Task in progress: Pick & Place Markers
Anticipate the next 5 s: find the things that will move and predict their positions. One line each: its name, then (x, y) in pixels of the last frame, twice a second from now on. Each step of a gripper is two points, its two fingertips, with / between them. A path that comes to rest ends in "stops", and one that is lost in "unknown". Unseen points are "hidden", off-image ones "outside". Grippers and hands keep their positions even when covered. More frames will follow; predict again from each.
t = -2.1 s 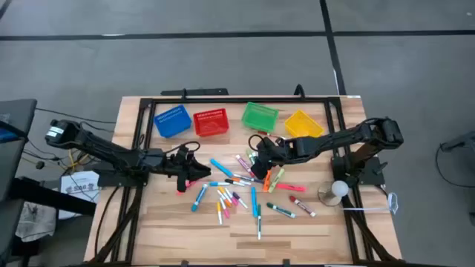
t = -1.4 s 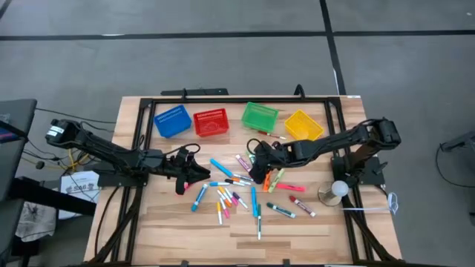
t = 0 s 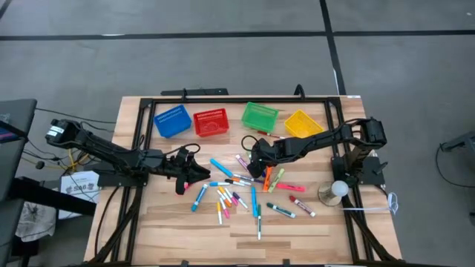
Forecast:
dark blue-capped white marker: hidden hidden hidden hidden hidden hidden (270, 154) (293, 133) (305, 122) (304, 127) (305, 129)
robot's right gripper: (255, 164)/(261, 159) (257, 164)/(262, 158) (257, 166)/(262, 162) (258, 165)/(260, 163) (258, 167)/(260, 165) (259, 165)/(261, 164) (265, 155)/(267, 153) (290, 132)/(292, 130) (301, 123)/(304, 121) (302, 129)/(305, 127) (303, 130)/(306, 128)

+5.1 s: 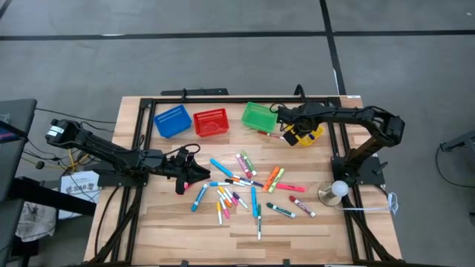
robot's right gripper: (303, 130)/(305, 128) (301, 130)/(304, 127) (300, 131)/(305, 127) (297, 126)/(302, 123) (275, 133)/(280, 130) (250, 159)/(254, 156) (250, 170)/(253, 166) (248, 169)/(251, 165) (249, 162)/(252, 158) (247, 162)/(251, 159) (247, 167)/(250, 163)

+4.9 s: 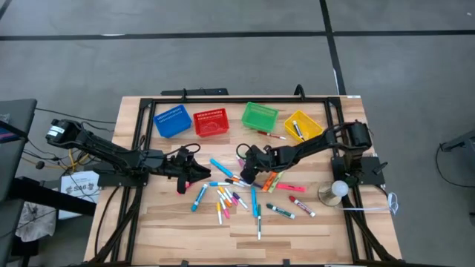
green dry-erase marker: hidden hidden hidden hidden (277, 139) (295, 132) (300, 132) stops
robot's right gripper: (247, 166)/(250, 163) (248, 165)/(250, 163) (247, 165)/(249, 162) (249, 152)/(251, 150) (278, 125)/(280, 123) (299, 123)/(302, 121) (303, 129)/(306, 127) (304, 130)/(307, 128) (303, 130)/(306, 128) (301, 131)/(309, 127) (294, 132)/(302, 127)

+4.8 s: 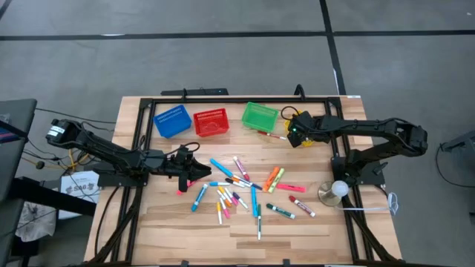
pink dry-erase marker: (242, 168) (242, 168) (242, 168) hidden hidden hidden hidden hidden hidden (259, 162) (267, 151)
robot's right gripper: (301, 131)/(309, 127) (274, 137)/(280, 131) (244, 164)/(248, 158) (233, 176)/(237, 170) (233, 173)/(238, 164) (237, 168)/(242, 160) (239, 170)/(244, 163) (241, 167)/(242, 165) (241, 167)/(243, 165) (244, 157)/(246, 154) (251, 142)/(253, 139)

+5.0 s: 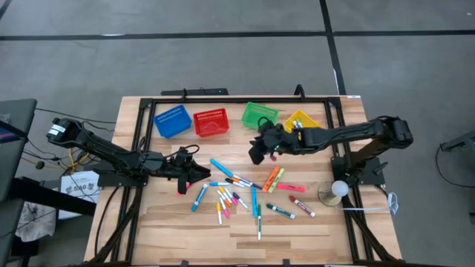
pink dry-erase marker: (267, 151) (286, 139) (298, 130) (305, 128) stops
robot's right gripper: (251, 142)/(253, 139) (271, 130)/(274, 128) (289, 120)/(292, 117) (297, 119)/(300, 117) (299, 117)/(303, 116) (302, 114)/(305, 113) stops

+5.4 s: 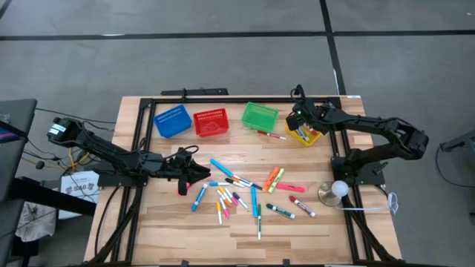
robot's left gripper: (211, 172)/(211, 175) (211, 172)/(211, 175) (211, 172)/(211, 175) (211, 170)/(211, 174) (211, 170)/(211, 174) (211, 170)/(211, 174) (211, 171)/(211, 175) (209, 176)/(209, 180) (209, 173)/(209, 176) (207, 179)/(207, 181) (209, 182)/(210, 185)
robot's right gripper: (299, 115)/(307, 112) (292, 115)/(299, 112) (287, 116)/(294, 113) (287, 116)/(294, 113) (287, 117)/(294, 113) (269, 137)/(273, 132) (266, 163)/(270, 158) (279, 186)/(282, 179) (290, 186)/(293, 180) (287, 189)/(290, 183) (285, 191)/(287, 185)

